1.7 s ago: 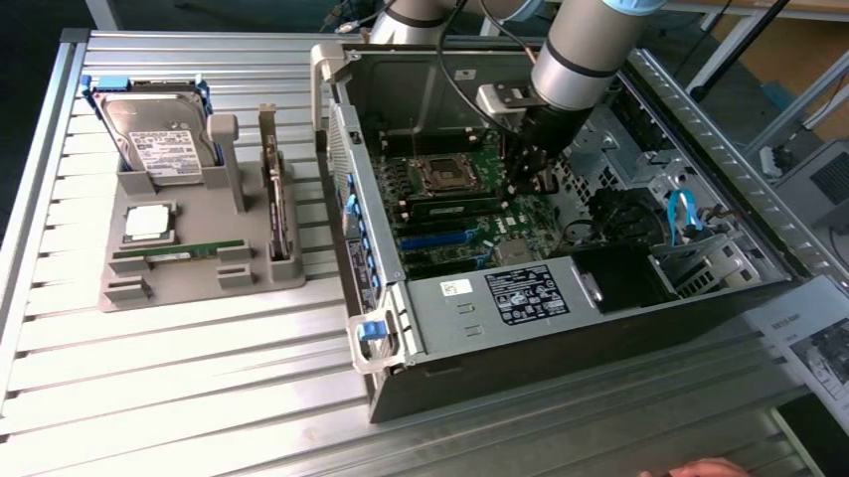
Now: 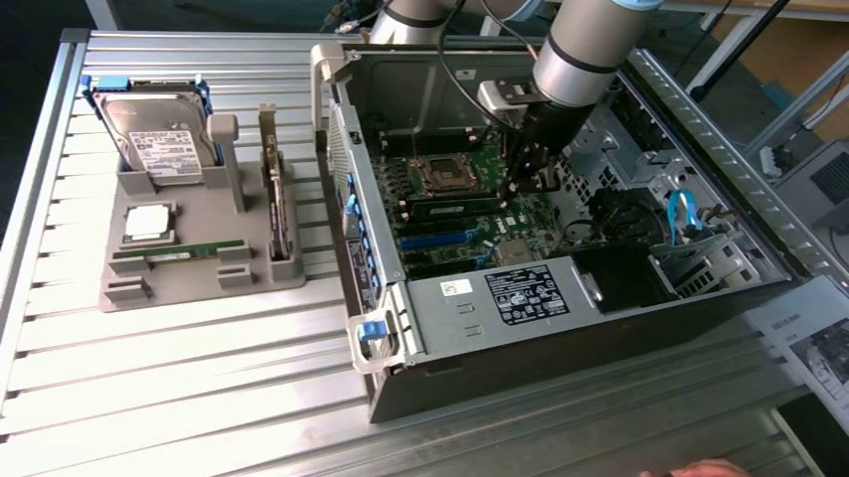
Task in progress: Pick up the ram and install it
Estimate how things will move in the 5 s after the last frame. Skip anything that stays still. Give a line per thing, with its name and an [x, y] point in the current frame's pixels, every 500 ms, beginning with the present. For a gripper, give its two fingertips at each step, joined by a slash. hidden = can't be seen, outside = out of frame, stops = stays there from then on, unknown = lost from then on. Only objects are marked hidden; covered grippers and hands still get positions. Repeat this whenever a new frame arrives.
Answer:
gripper: [494, 207]/[494, 207] [495, 205]/[495, 205] [497, 202]/[497, 202] [497, 200]/[497, 200] [497, 200]/[498, 200] [497, 200]/[497, 200] [492, 201]/[492, 201] [484, 202]/[484, 202] [475, 203]/[475, 203] [464, 204]/[464, 204] [455, 205]/[455, 205]

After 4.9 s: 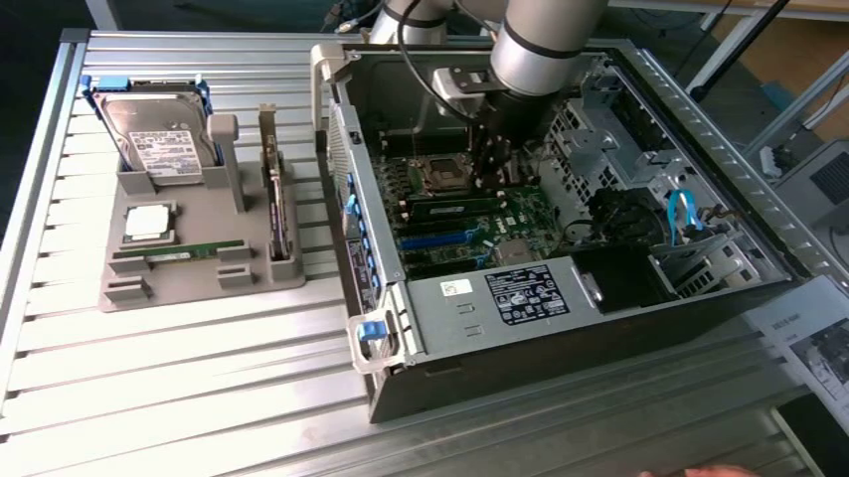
gripper: [457, 205]/[457, 205] [448, 205]/[448, 206] [441, 206]/[441, 206] [435, 207]/[435, 207] [431, 207]/[431, 207] stops

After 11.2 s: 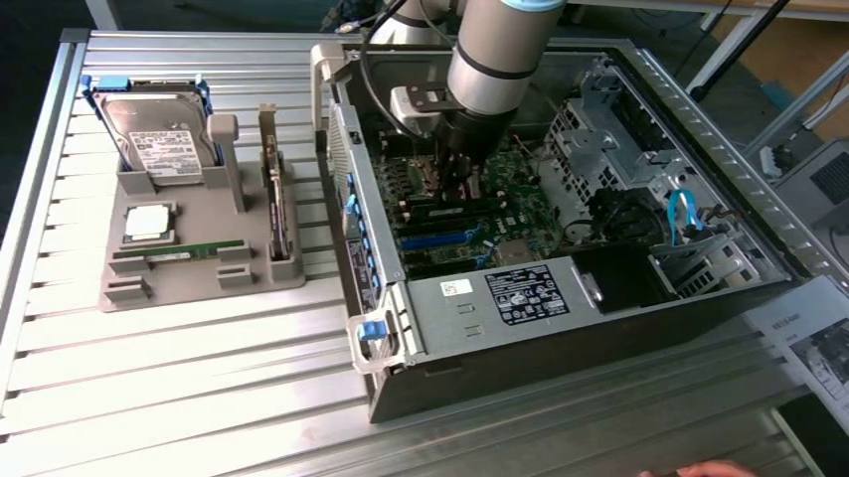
gripper: [425, 219]/[425, 220] [425, 219]/[425, 220] [425, 220]/[425, 220] [425, 220]/[425, 220] [425, 220]/[425, 220] [425, 220]/[425, 220] [425, 220]/[425, 220] [426, 218]/[426, 218] [427, 214]/[427, 214] [429, 209]/[429, 209] [431, 202]/[431, 203]

